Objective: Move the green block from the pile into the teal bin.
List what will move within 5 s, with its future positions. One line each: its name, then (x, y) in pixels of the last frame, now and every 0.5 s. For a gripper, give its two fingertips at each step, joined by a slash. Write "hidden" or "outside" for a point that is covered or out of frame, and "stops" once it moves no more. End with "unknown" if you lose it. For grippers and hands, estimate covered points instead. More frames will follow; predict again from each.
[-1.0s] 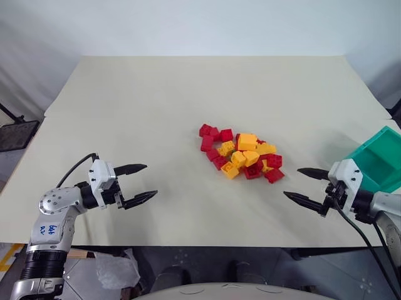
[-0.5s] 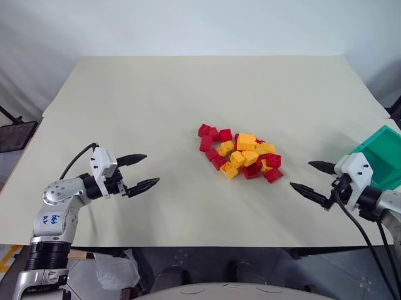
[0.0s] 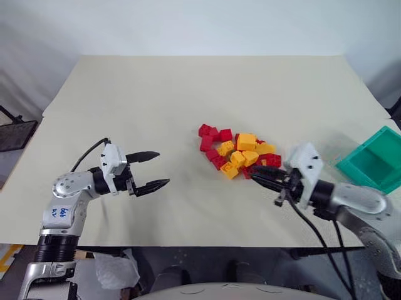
green block: (235, 154) (234, 154) (234, 153) (234, 153) (232, 153) (230, 153) (228, 151) (229, 148) (237, 140) (245, 131) (304, 128)
large yellow block: (246, 142) (246, 135) (242, 126) (233, 127) (230, 126) (228, 126) (226, 126) (226, 126) (226, 126) (226, 126) (230, 126)
small red block: (251, 172) (249, 172) (247, 171) (246, 171) (243, 170) (243, 172) (245, 178) stops
long yellow block: (264, 149) (267, 149) hidden hidden (273, 148) (271, 147) (269, 145) stops
rounded yellow block: (250, 158) hidden (260, 162) (263, 163) (260, 162) (258, 162) (257, 161) (258, 161) (261, 160) (264, 159) (267, 159)
left gripper: (160, 154)/(170, 180) (167, 151)/(175, 179) (172, 150)/(178, 179) (175, 150)/(181, 179) (178, 151)/(184, 181) (178, 155)/(184, 185) (176, 154)/(183, 184) (176, 151)/(184, 182) (181, 146)/(189, 177) (186, 141)/(194, 173) (214, 133)/(222, 166)
right gripper: (253, 167)/(250, 176) (240, 155)/(239, 161) (246, 142)/(247, 147) (243, 138)/(244, 143) (237, 143)/(234, 150) (233, 143)/(231, 157) (231, 143)/(229, 158) (230, 142)/(229, 155) (237, 133)/(234, 146) (243, 123)/(240, 137) (303, 119)/(297, 130)

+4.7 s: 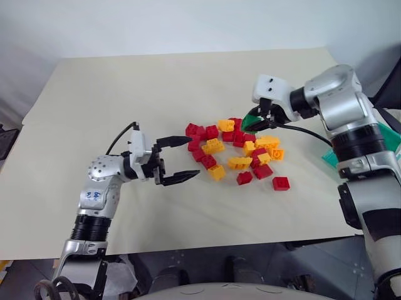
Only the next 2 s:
green block: (250, 124) (339, 131) (378, 148) (380, 160) hidden
square red block: (281, 183) (286, 185) (290, 186) stops
large yellow block: (226, 126) (232, 126) hidden hidden (236, 126)
small red block: (244, 178) (249, 179) stops
curved yellow block: (239, 163) (246, 164) stops
long yellow block: (268, 142) (274, 144) (278, 144) stops
rounded yellow block: (264, 158) (270, 159) (273, 160) stops
left gripper: (192, 139)/(200, 171) (229, 128)/(237, 162) (270, 118)/(279, 151) (284, 119)/(291, 152) (225, 134)/(232, 164)
right gripper: (249, 114)/(245, 129) (338, 123)/(332, 131) (376, 140)/(369, 146) (365, 144)/(375, 157) (324, 137)/(326, 159)

